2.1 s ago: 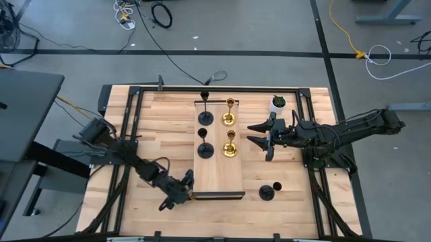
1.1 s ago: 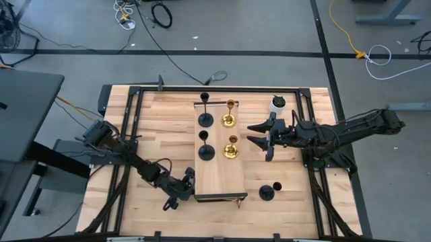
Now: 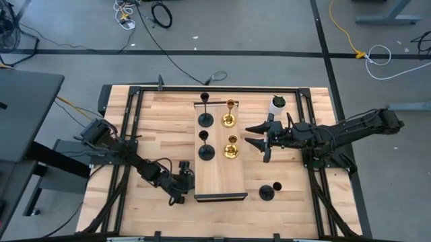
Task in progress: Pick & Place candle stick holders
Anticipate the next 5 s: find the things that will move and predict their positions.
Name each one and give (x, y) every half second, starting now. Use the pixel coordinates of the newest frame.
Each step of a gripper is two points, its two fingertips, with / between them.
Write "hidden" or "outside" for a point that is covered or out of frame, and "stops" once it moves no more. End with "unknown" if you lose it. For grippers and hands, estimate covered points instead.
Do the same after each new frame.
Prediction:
gold candlestick holder: hidden hidden (185, 169) (182, 156) (179, 139) (173, 129) (165, 128) (160, 132) (157, 133) (155, 134) (152, 136)
robot's left gripper: (193, 179)/(192, 186) (195, 183)/(193, 190) (194, 167)/(194, 173) (184, 158)/(184, 165) (177, 145)/(175, 149) (167, 126)/(165, 131) (156, 129)/(159, 133) (160, 134)/(163, 136) (155, 135)/(158, 135) (149, 140)/(153, 140) (148, 146)/(149, 146)
robot's right gripper: (244, 138)/(245, 129) (244, 139)/(245, 131) (244, 140)/(245, 131) (244, 140)/(245, 131) (244, 141)/(245, 132) (244, 141)/(245, 132) (244, 142)/(246, 133) (244, 145)/(245, 136) (245, 152)/(245, 142) stops

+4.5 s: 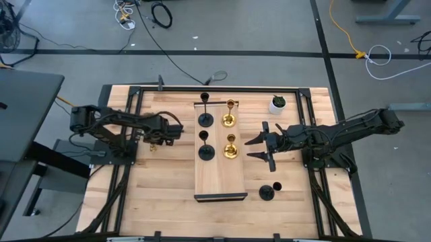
gold candlestick holder: (155, 134) (152, 136) (151, 136) (159, 132) (169, 129) (177, 122) (181, 120) (186, 123) (193, 123) (202, 130) (219, 138)
robot's left gripper: (149, 140)/(153, 140) (148, 146)/(149, 146) (146, 145)/(147, 145) (144, 137)/(145, 137) (157, 139)/(158, 140) (167, 137)/(168, 138) (170, 135)/(171, 137) (173, 145)/(174, 146) (181, 142)/(181, 143) (193, 149)/(193, 151) (207, 162)/(208, 163)
robot's right gripper: (246, 154)/(245, 144) (246, 154)/(245, 145) (246, 154)/(245, 145) (246, 154)/(245, 144) (246, 154)/(245, 144) (246, 153)/(244, 144) (244, 147)/(244, 137) (239, 136)/(241, 124) (233, 130)/(237, 123) (224, 144)/(227, 139) (222, 146)/(226, 141)

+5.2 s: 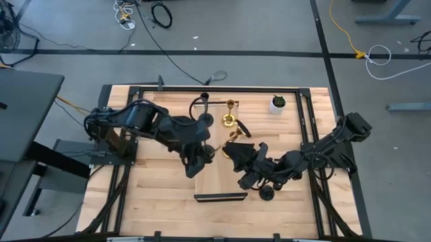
gold candlestick holder: (226, 141) (227, 138) (227, 135) (226, 133) (228, 135) (228, 135) (228, 135) (227, 135) (230, 135) (236, 132) (254, 133)
robot's left gripper: (209, 160)/(210, 162) (212, 156)/(213, 157) (212, 156)/(212, 158) (212, 156)/(212, 158) (213, 156)/(213, 158) (212, 154)/(213, 156) (214, 157)/(214, 158) (214, 158)/(214, 160) (220, 154)/(220, 159) (211, 153)/(208, 163) (204, 144)/(201, 155)
robot's right gripper: (222, 148)/(226, 144) (223, 146)/(225, 144) (220, 138)/(223, 137) (221, 134)/(221, 134) (221, 130)/(221, 130) (224, 146)/(225, 145) (221, 136)/(222, 137) (219, 131)/(220, 131) (227, 124)/(227, 124) (235, 122)/(235, 122) (246, 128)/(246, 128)

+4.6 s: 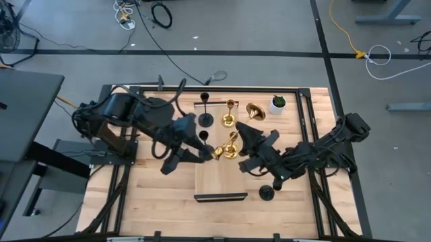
gold candlestick holder: (238, 131) (258, 133) (301, 128) (333, 130) (304, 143) (262, 157) (249, 162) (242, 162) (236, 175) (234, 177) (234, 179)
robot's left gripper: (207, 152)/(204, 162) (203, 145)/(200, 156) (199, 153)/(196, 164) (200, 151)/(197, 163) (201, 146)/(199, 158) stops
robot's right gripper: (236, 123)/(236, 123) (251, 128)/(252, 128) (291, 121)/(291, 120) (322, 127)/(322, 127) (302, 147)/(302, 147) (254, 165)/(254, 164) (240, 167)/(240, 166) (236, 164)/(236, 164) (231, 176)/(231, 176) (229, 180)/(229, 180) (229, 180)/(229, 180)

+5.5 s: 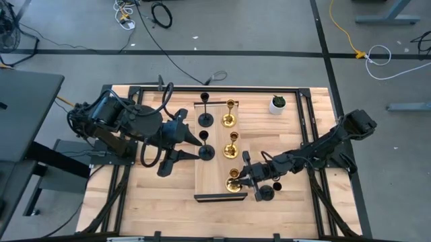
robot's right gripper: (229, 183)/(229, 181) (230, 184)/(229, 179) (238, 186)/(235, 176) (258, 181)/(254, 168) (281, 179)/(275, 169) (285, 184)/(279, 175) (282, 189)/(276, 181) (278, 191)/(272, 182) (276, 194)/(270, 186) (273, 197)/(268, 188) (273, 197)/(267, 188)

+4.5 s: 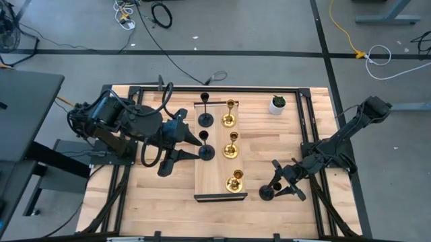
black candlestick holder: (270, 190) (270, 190) (270, 190) (271, 192) (266, 190) (265, 181) (267, 161) (265, 144) (244, 147) (222, 150) (203, 151)
robot's right gripper: (273, 197)/(268, 188) (273, 197)/(267, 188) (272, 194)/(269, 190) (269, 191)/(269, 191) (266, 188)/(266, 187) (262, 181)/(262, 180) (269, 156)/(269, 156) (272, 141)/(271, 140) (233, 160)/(233, 160) (215, 155)/(215, 154) (204, 150)/(203, 150)

